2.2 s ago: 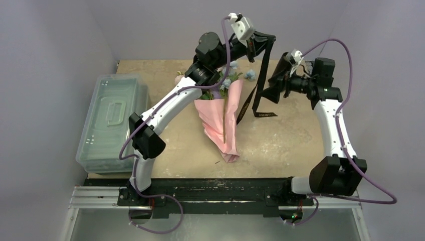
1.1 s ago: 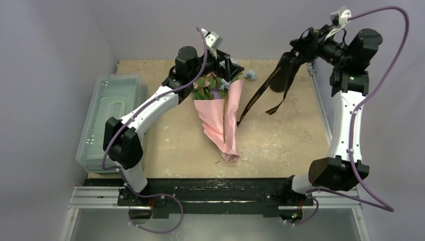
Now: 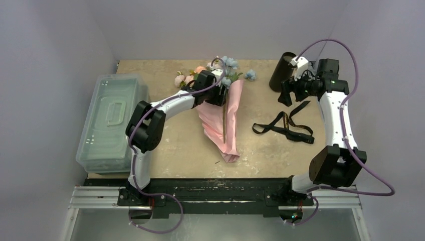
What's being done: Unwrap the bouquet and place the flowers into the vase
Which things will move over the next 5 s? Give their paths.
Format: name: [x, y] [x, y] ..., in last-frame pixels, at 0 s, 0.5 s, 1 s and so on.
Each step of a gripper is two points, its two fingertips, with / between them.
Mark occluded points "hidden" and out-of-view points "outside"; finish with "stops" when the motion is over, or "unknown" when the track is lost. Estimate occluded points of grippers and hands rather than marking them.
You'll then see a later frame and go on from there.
pink and purple wrapping paper: [221, 118] [221, 118] [221, 118] [221, 119] [223, 120] [223, 121] [224, 120] [224, 118] [226, 118] [231, 117] [235, 116]
blue flower stem: [229, 91] [229, 91] [229, 91] [227, 91] [225, 91] [223, 91] [223, 91] [222, 91] stops
coral pink rose stem: [211, 99] [211, 99] [211, 99] [210, 99] [209, 99] [207, 99] [207, 99] [203, 99] stops
robot's left gripper: [216, 98]/[225, 101] [215, 98]/[227, 103] [212, 99]/[226, 105] [210, 101]/[223, 107] [208, 100]/[219, 106] [207, 98]/[219, 103] [206, 99]/[219, 104] [203, 101]/[217, 108] [202, 101]/[214, 107] stops
robot's right gripper: [278, 100]/[291, 91] [236, 102]/[244, 96] [228, 108]/[235, 107] [236, 113]/[236, 113] [246, 111]/[247, 111] [237, 119]/[244, 105] [217, 151]/[217, 133] [218, 142]/[218, 142] [233, 138]/[233, 138] [254, 124]/[272, 115] [242, 98]/[260, 86]

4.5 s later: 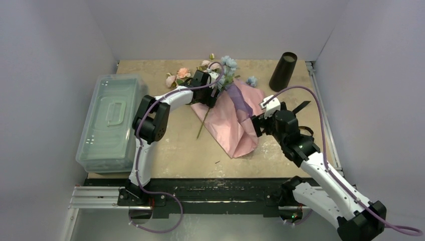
pink and purple wrapping paper: [232, 116] [236, 116] [240, 115] [239, 111] [241, 113] stops
blue flower stem: [220, 89] [220, 89] [217, 86] [213, 83] [214, 84] [215, 85] [215, 85] [215, 85] [220, 85] [229, 85] [239, 85]
robot's left gripper: [201, 98]/[214, 104] [201, 98]/[214, 104] [198, 95]/[211, 101] [197, 94]/[209, 99] [202, 90]/[214, 92] [191, 95]/[201, 95] [188, 99]/[198, 99] [192, 101]/[200, 102] [199, 108]/[201, 108] stops
robot's right gripper: [255, 122]/[273, 114] [241, 95]/[258, 83] [250, 113]/[258, 102] [246, 133]/[249, 127] [238, 119]/[244, 111] [219, 99]/[228, 93] [202, 99]/[212, 98] [207, 100]/[213, 99] [209, 100]/[215, 99] [232, 99]/[238, 96] [235, 99]/[242, 91]

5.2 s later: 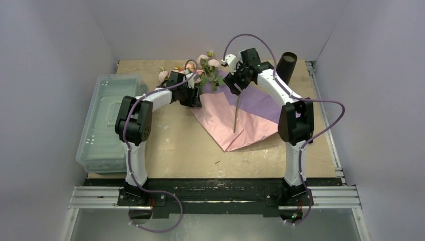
pink and purple wrapping paper: [243, 112] [243, 112] [243, 112] [243, 112] [242, 112] [237, 112] stops
blue flower stem: [243, 85] [244, 84] [247, 85] [256, 88] stops
robot's left gripper: [195, 105]/[201, 106] [195, 102]/[206, 105] [194, 102]/[207, 106] [192, 101]/[205, 106] [196, 88]/[209, 92] [180, 65]/[194, 66] [185, 89]/[193, 91] [196, 116]/[203, 122] [216, 108]/[223, 115] [224, 113]/[231, 115] [226, 113]/[227, 114]
robot's right gripper: [232, 92]/[240, 81] [222, 109]/[231, 102] [228, 119]/[235, 113] [237, 123]/[243, 119] [226, 119]/[230, 119] [207, 127]/[207, 124] [196, 136]/[194, 129] [228, 102]/[232, 98] [237, 102]/[240, 100] [239, 104]/[241, 103] [249, 103]/[251, 102]

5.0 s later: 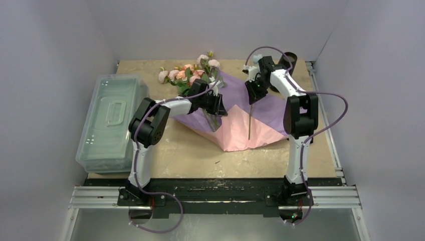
pink and purple wrapping paper: [234, 113] [236, 113] [228, 117] [223, 118] [221, 119] [221, 120] [222, 120] [224, 121] [224, 120] [229, 132] [229, 136]
robot's left gripper: [226, 114]/[227, 114] [229, 116]/[229, 116] [233, 142]/[233, 142] [214, 181]/[214, 181] [229, 127]/[227, 147] [223, 112]/[227, 126] [218, 122]/[223, 130] [219, 119]/[224, 123] [219, 118]/[227, 123] [213, 118]/[217, 131] [200, 143]/[198, 158]
robot's right gripper: [249, 103]/[252, 102] [249, 106]/[251, 105] [249, 106]/[251, 105] [248, 105]/[249, 105] [241, 108]/[250, 104] [248, 119]/[256, 113] [262, 140]/[263, 138] [270, 150]/[269, 148] [277, 158]/[268, 143] [268, 139]/[266, 120] [259, 133]/[263, 121]

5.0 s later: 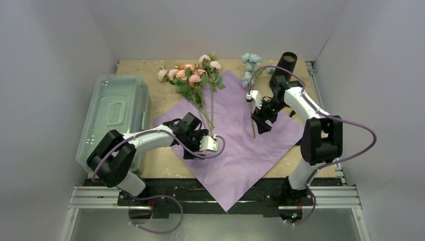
blue flower stem: [252, 87] [252, 87] [250, 88] [247, 90] [247, 61] [274, 26] [316, 6] [326, 8] [328, 16] [316, 27] [309, 35]
robot's left gripper: [199, 143]/[196, 158] [191, 134]/[191, 149] [197, 117]/[201, 133] [196, 117]/[201, 133] [194, 112]/[203, 128] [195, 98]/[207, 110] [197, 86]/[212, 96] [198, 86]/[213, 95] [197, 82]/[212, 90] [193, 85]/[209, 91] [187, 86]/[203, 88]
robot's right gripper: [259, 133]/[263, 122] [250, 96]/[259, 92] [249, 91]/[258, 89] [249, 92]/[249, 92] [242, 69]/[242, 69] [266, 15]/[266, 15] outside outside [318, 16]/[318, 16] [301, 32]/[310, 35] [294, 37]/[310, 43]

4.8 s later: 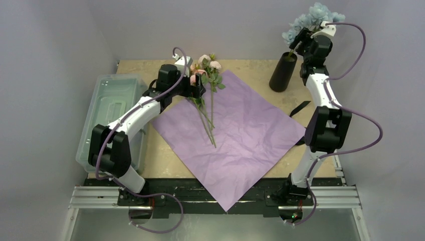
coral pink rose stem: [199, 98] [199, 98] [199, 98] [200, 98] [202, 97] [207, 89] [214, 72] [230, 76] [234, 73] [258, 52] [299, 19]
robot's left gripper: [189, 86]/[205, 90] [183, 88]/[196, 87] [191, 96]/[197, 95] [200, 100]/[203, 99] [204, 100]/[206, 100] [207, 92]/[207, 92] [211, 77]/[211, 77] [229, 89]/[229, 89] [230, 89]/[231, 91] [204, 70]/[213, 75] [193, 64]/[206, 69]
robot's right gripper: [295, 37]/[308, 42] [292, 41]/[311, 46] [276, 68]/[294, 69] [269, 72]/[287, 71] [268, 73]/[285, 73] [265, 72]/[281, 70] [243, 78]/[254, 73] [231, 78]/[235, 74] [232, 73]/[232, 73] [262, 42]/[262, 42] outside

